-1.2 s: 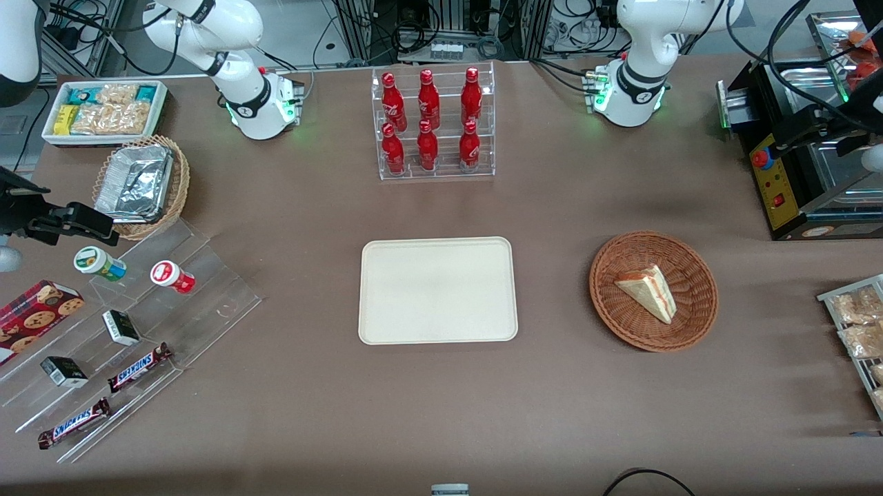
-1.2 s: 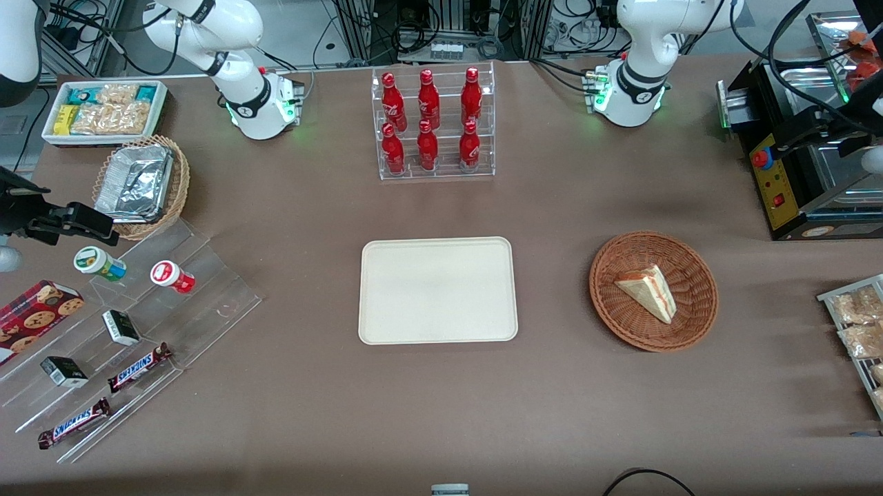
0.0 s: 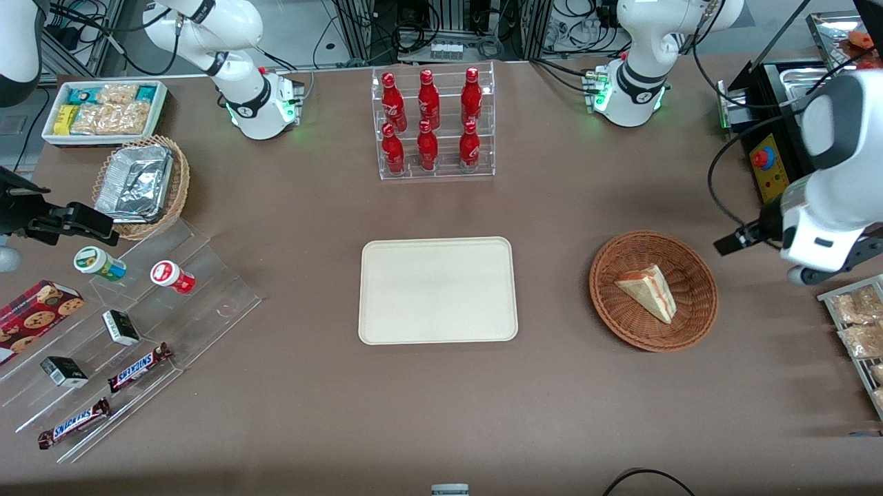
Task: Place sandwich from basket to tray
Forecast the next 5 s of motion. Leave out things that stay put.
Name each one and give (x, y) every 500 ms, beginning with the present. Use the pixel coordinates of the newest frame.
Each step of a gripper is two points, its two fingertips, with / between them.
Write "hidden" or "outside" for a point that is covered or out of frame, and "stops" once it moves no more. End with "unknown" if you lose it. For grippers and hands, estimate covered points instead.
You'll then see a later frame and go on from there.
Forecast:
triangular sandwich: (650, 292) (650, 292) (650, 292) (650, 292) (650, 292) (659, 290) (668, 286) (596, 285) (532, 285) (469, 285) (446, 285)
gripper: (720, 247)/(762, 226) (694, 282)/(722, 255) (652, 288)/(678, 263) (638, 291)/(663, 266) (638, 288)/(659, 268) (646, 288)/(654, 280) (668, 274)/(673, 269) (588, 267)/(594, 263) (497, 270)/(504, 268) (445, 270)/(452, 269) (441, 266)/(447, 265)

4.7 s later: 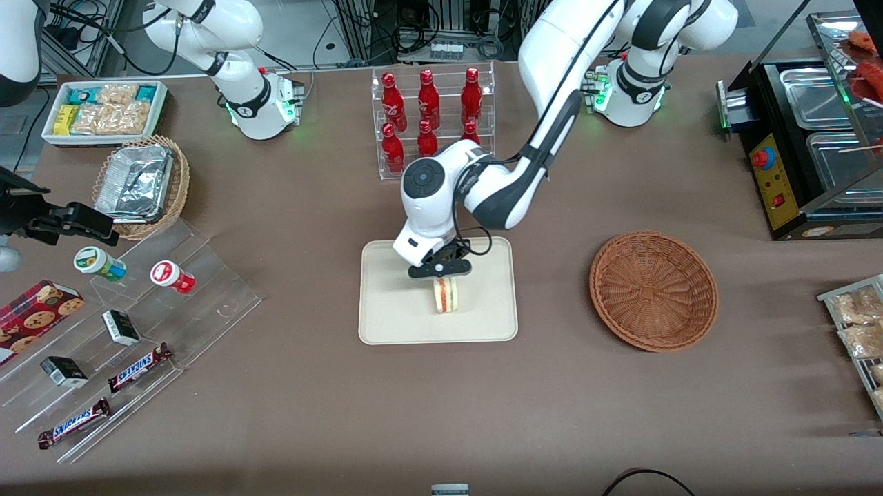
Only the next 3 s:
gripper: (441, 266)/(447, 266) (443, 269)/(450, 268) (429, 273)/(454, 272) (436, 270)/(478, 262) (531, 239)/(576, 218) (638, 240)/(681, 211) (756, 204)/(812, 187)

